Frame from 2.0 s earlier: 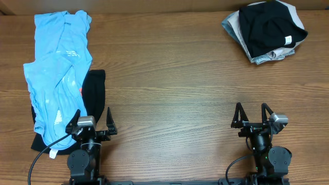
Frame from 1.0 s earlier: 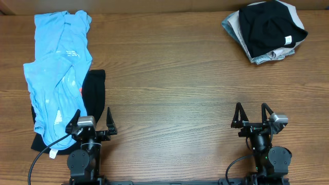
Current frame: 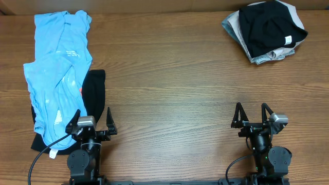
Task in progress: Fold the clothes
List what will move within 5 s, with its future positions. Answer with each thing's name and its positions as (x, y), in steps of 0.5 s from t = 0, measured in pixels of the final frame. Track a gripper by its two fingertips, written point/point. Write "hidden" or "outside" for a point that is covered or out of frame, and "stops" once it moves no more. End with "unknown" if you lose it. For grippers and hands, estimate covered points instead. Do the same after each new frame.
light blue t-shirt: (59, 77) (59, 77) (59, 77) (59, 77) (59, 77) (59, 77) (59, 77) (59, 77) (59, 77) (58, 71) (70, 59)
robot's left gripper: (80, 110)/(108, 108) (80, 110)/(108, 108) (80, 109)/(109, 107) (76, 104)/(106, 103) (73, 78)/(103, 78) (82, 57)/(107, 58) (57, 56)/(81, 55) (58, 68)/(77, 67) (62, 66)/(67, 66) (71, 54)/(71, 54) (125, 26)/(126, 27)
robot's right gripper: (238, 104)/(263, 105) (240, 103)/(265, 105) (239, 103)/(264, 102) (237, 99)/(263, 95) (231, 66)/(256, 65) (210, 44)/(226, 43) (174, 58)/(188, 56) (169, 60)/(184, 57) (170, 58)/(185, 56) (181, 58)/(193, 58) (209, 61)/(223, 64)

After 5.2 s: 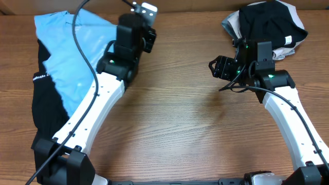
light blue t-shirt: (78, 54) (111, 48) (155, 50) (172, 67) (167, 83) (163, 85) (161, 85) (161, 84) (168, 59) (167, 54) (162, 63)
robot's left gripper: (143, 22)/(144, 22) outside outside (160, 3)/(161, 3) (135, 54)/(135, 54) (120, 51)/(120, 51) (126, 51)/(126, 51) (128, 48)/(128, 48) (110, 20)/(111, 20) outside (92, 3)/(93, 3)
robot's right gripper: (210, 65)/(224, 69) (207, 67)/(222, 70) (206, 65)/(221, 68) (206, 65)/(222, 68) (200, 49)/(216, 50) (196, 56)/(210, 57) (192, 59)/(205, 59) (197, 63)/(197, 63) (228, 37)/(228, 37) (240, 54)/(240, 54) (247, 57)/(247, 57)

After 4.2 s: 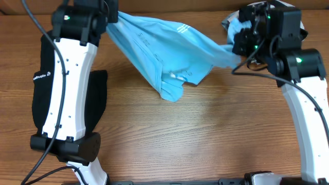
light blue t-shirt: (170, 49) (165, 58) (160, 66) (159, 70) (161, 70) (161, 70) (161, 70) (161, 70) (161, 70) (165, 69) (161, 64)
robot's left gripper: (98, 2)/(98, 3) (87, 2)/(87, 2) (93, 3)/(94, 3) (100, 6)/(100, 6) (105, 12)/(106, 12) (106, 13)/(106, 13) (106, 14)/(106, 14) (106, 14)/(106, 14) (106, 16)/(106, 16) (106, 18)/(106, 18) (99, 16)/(99, 16)
robot's right gripper: (236, 39)/(236, 39) (243, 63)/(243, 63) (243, 48)/(245, 49) (212, 63)/(228, 66) (158, 103)/(173, 98) (156, 120)/(168, 109) (139, 103)/(153, 91) (151, 111)/(162, 108) (155, 111)/(160, 110) (171, 102)/(171, 102) (208, 82)/(208, 82)

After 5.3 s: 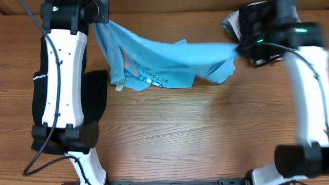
light blue t-shirt: (158, 61) (163, 39) (164, 27) (164, 18) (166, 6) (167, 29) (168, 58) (166, 79) (163, 87) stops
robot's left gripper: (92, 7)/(93, 7) outside outside outside outside (80, 18)/(80, 18) (87, 53)/(88, 53) (86, 109)/(87, 109) (93, 111)/(94, 111) (99, 85)/(100, 85) (102, 83)/(107, 82)
robot's right gripper: (238, 50)/(238, 50) (304, 27)/(304, 27) (314, 24)/(314, 24) outside outside (273, 23)/(273, 23) (266, 65)/(266, 65) (265, 120)/(265, 121) (258, 123)/(258, 124) (252, 101)/(253, 101) (246, 94)/(247, 95)

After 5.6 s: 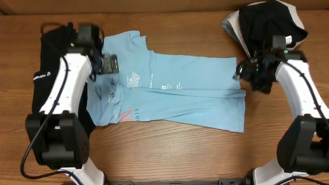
robot's left gripper: (88, 68)/(114, 65) (97, 13)/(122, 15) (113, 23)/(134, 26) (121, 30)/(136, 32) (121, 29)/(134, 29) (123, 33)/(132, 33) (126, 37)/(126, 37) (120, 30)/(120, 30) (122, 37)/(122, 37) (122, 38)/(122, 38) (120, 42)/(120, 42)
robot's right gripper: (235, 75)/(254, 84) (226, 46)/(247, 51) (225, 50)/(245, 54) (224, 52)/(244, 56) (224, 53)/(243, 57) (224, 53)/(243, 56) (228, 44)/(244, 46) (226, 41)/(239, 42) (224, 55)/(236, 56) (230, 60)/(235, 61) (235, 61)/(235, 61)

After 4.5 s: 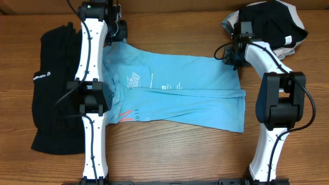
light blue t-shirt: (163, 89) (163, 89) (166, 89) (167, 96) (167, 101) (166, 102) (168, 102) (174, 100) (188, 100) (173, 99) (171, 98)
robot's left gripper: (122, 38)/(122, 38) (120, 42)/(120, 42) (110, 44)/(110, 44) (119, 60)/(119, 60) (113, 84)/(113, 84) (99, 88)/(118, 91) (95, 57)/(115, 59) (77, 30)/(105, 30) (70, 31)/(99, 29) stops
robot's right gripper: (230, 60)/(235, 61) (235, 61)/(235, 61) (247, 62)/(248, 62) (245, 78)/(245, 78) (244, 88)/(245, 88) (232, 96)/(250, 103) (233, 103)/(246, 107) (259, 108)/(259, 108) (263, 98)/(263, 98) (211, 90)/(212, 90) (189, 90)/(205, 94)

